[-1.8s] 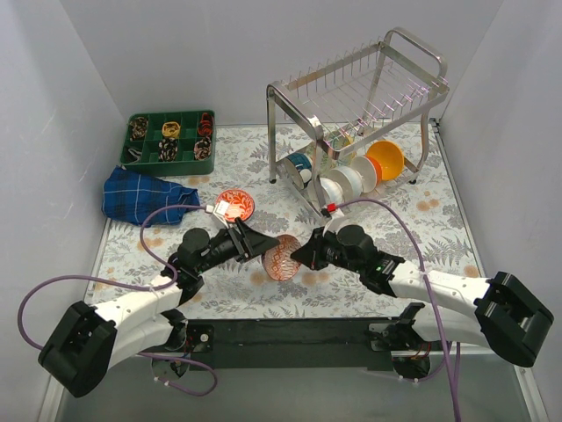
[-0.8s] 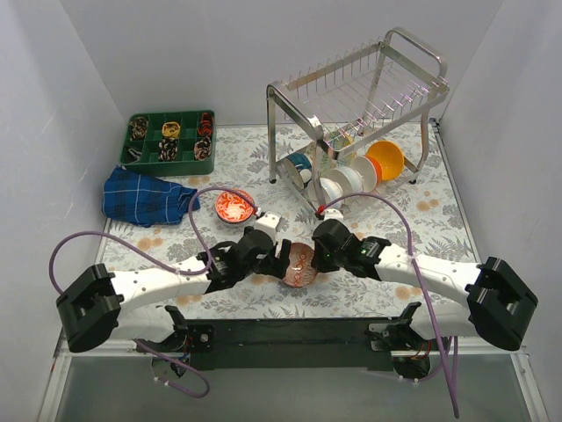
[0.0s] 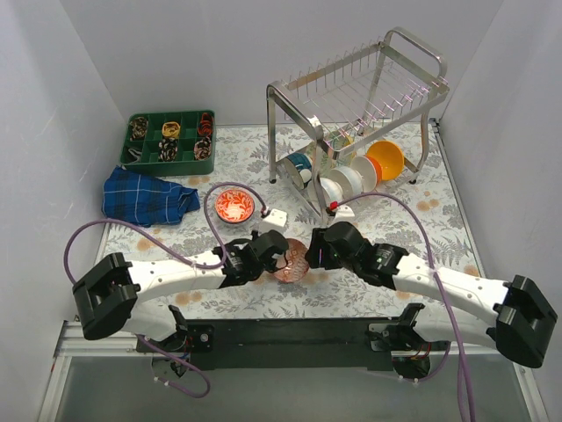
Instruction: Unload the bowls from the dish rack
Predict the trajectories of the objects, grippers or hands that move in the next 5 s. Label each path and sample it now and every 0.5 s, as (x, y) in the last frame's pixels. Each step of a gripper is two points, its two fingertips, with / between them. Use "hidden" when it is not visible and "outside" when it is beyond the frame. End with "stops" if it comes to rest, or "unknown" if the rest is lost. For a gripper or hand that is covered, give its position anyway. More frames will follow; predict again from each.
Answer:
red patterned bowl: (291, 260) (264, 231) (238, 202) stops
robot's left gripper: (271, 251)/(273, 251) (232, 196)/(234, 196) (222, 202)/(224, 202) (214, 201)/(227, 200) (214, 203)/(219, 202) (215, 202)/(216, 202) (218, 203)/(219, 202) (217, 205)/(224, 204) (198, 202)/(227, 198) (205, 204)/(236, 205) (200, 203)/(232, 204)
robot's right gripper: (306, 256)/(323, 254) (312, 248)/(332, 245) (316, 250)/(337, 247) (317, 251)/(338, 247) (318, 250)/(340, 246) (317, 251)/(338, 247) (317, 254)/(338, 249) (317, 254)/(338, 249) (348, 224)/(372, 224) (396, 186)/(417, 192) (394, 169)/(413, 172)

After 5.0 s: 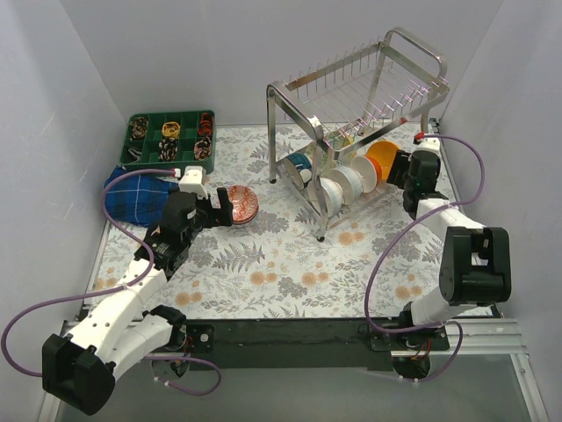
yellow bowl: (385, 160) (383, 159) (386, 157) (399, 151) (398, 174) (366, 223) (306, 258) (248, 264) (230, 260) stops
robot's left gripper: (200, 203)/(232, 204) (200, 203)/(232, 204) (201, 203)/(232, 205) (201, 203)/(233, 205) (202, 203)/(233, 205) (206, 203)/(237, 206) (221, 206)/(249, 213) (203, 201)/(234, 203) (196, 200)/(228, 200) stops
robot's right gripper: (394, 170)/(414, 174) (393, 163)/(403, 164) (402, 162)/(403, 162) (417, 158)/(418, 158) (426, 170)/(427, 170) (388, 233)/(389, 233) (323, 277)/(324, 277) (262, 266)/(263, 266) (242, 260)/(249, 259) (250, 264)/(266, 258) (281, 276)/(296, 266)

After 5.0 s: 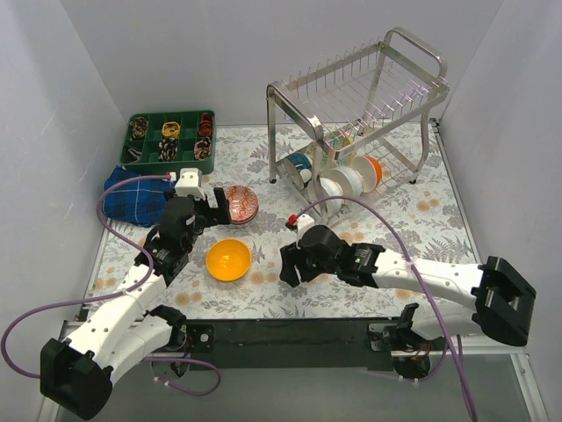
orange bowl with white inside: (366, 173) (366, 173) (366, 173) (366, 173) (366, 173) (366, 173) (375, 167) (388, 161) (389, 192) (355, 240) (323, 265)
robot's left gripper: (196, 200)/(228, 200) (197, 200)/(229, 201) (199, 201)/(231, 202) (201, 201)/(233, 203) (203, 202)/(235, 205) (205, 202)/(236, 206) (206, 203)/(237, 207) (205, 202)/(236, 206) (213, 203)/(243, 209) (241, 213)/(267, 225) (277, 243)/(301, 254)
robot's right gripper: (281, 276)/(296, 266) (340, 231)/(366, 227) (376, 189)/(402, 192) (371, 170)/(392, 171) (368, 168)/(385, 167) (364, 172)/(375, 170) (366, 170)/(378, 167) (382, 158)/(400, 155) (387, 185)/(406, 188) (353, 237)/(366, 241) (326, 258)/(333, 260)

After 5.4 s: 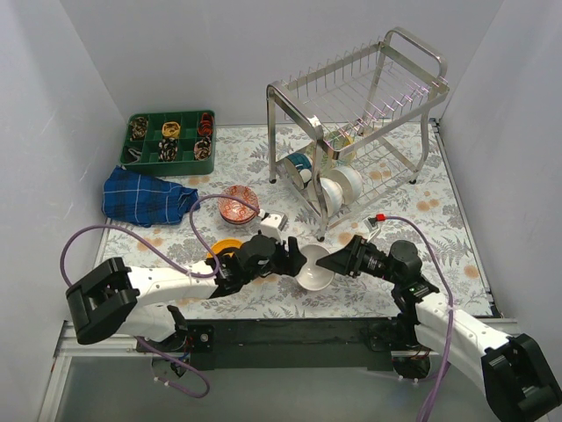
orange bowl with white inside: (313, 267) (311, 267) (274, 253) (241, 243) (234, 250) (229, 257) stops
white bowl: (345, 186) (345, 186) (345, 186) (345, 186) (345, 186) (345, 186) (345, 186) (345, 186) (342, 186) (345, 185) (355, 180)
robot's left gripper: (289, 253)/(306, 258) (297, 257)/(299, 257) (251, 239)/(253, 239) (222, 245)/(224, 245) (208, 261)/(218, 257) (199, 252)/(229, 240) (209, 223)/(241, 221) (210, 219)/(242, 225) stops
robot's right gripper: (317, 261)/(322, 261) (315, 259)/(320, 259) (318, 250)/(333, 248) (322, 250)/(340, 248) (323, 250)/(343, 244) (328, 233)/(350, 228) (353, 201)/(378, 201) (350, 183)/(370, 178) (342, 182)/(359, 175) (343, 183)/(356, 176) (350, 178)/(367, 170)

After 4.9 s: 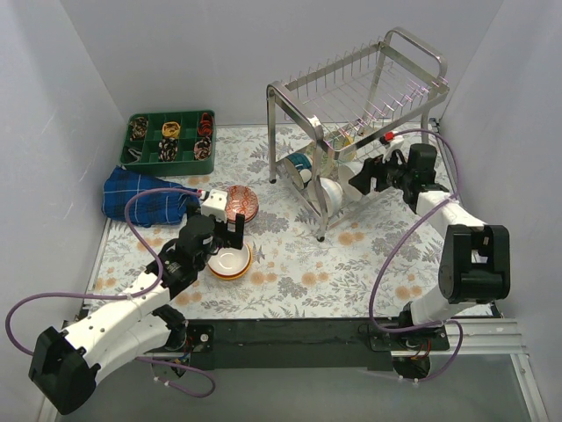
white bowl: (353, 180) (367, 184) (361, 214) (347, 243) (336, 257) (324, 259) (297, 249) (281, 237) stops
robot's left gripper: (210, 216)/(242, 224) (213, 216)/(244, 225) (230, 218)/(259, 225) (283, 245)/(309, 253) (306, 250)/(328, 254) (315, 254)/(316, 254) (273, 239)/(275, 239) (262, 235)/(265, 236) (251, 227)/(274, 231) (228, 202)/(261, 209) (214, 205)/(247, 213)
robot's right gripper: (349, 180)/(365, 171) (362, 179)/(383, 174) (363, 203)/(382, 205) (348, 237)/(360, 241) (337, 246)/(346, 249) (333, 247)/(340, 249) (334, 243)/(348, 243) (337, 245)/(354, 245) (340, 230)/(361, 227) (334, 200)/(355, 197) (323, 195)/(342, 188)

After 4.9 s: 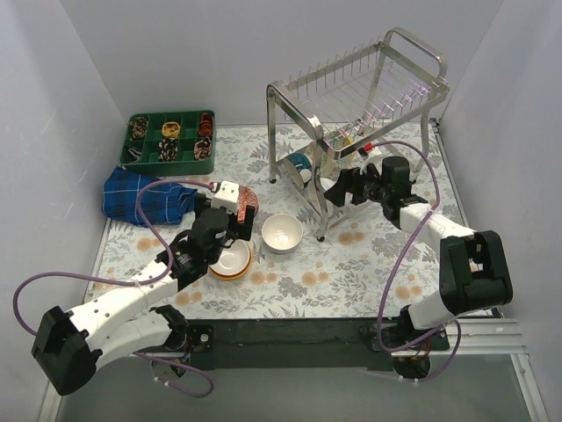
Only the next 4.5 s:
white bowl: (326, 196) (326, 196) (327, 195) (335, 188) (360, 190) (349, 224) (332, 249) (330, 252) (320, 246) (285, 229)
robot's left gripper: (215, 207)/(248, 215) (213, 204)/(246, 212) (212, 204)/(246, 212) (212, 205)/(245, 213) (218, 206)/(250, 216) (246, 216)/(275, 225) (290, 232)/(317, 242) (312, 243)/(322, 247) (312, 242)/(314, 242) (266, 222)/(268, 223)
robot's right gripper: (324, 193)/(343, 187) (321, 195)/(336, 188) (320, 196)/(336, 188) (332, 187)/(353, 178) (351, 189)/(375, 186) (348, 220)/(367, 221) (335, 245)/(347, 247) (333, 245)/(342, 245) (334, 243)/(343, 243) (335, 238)/(351, 236)

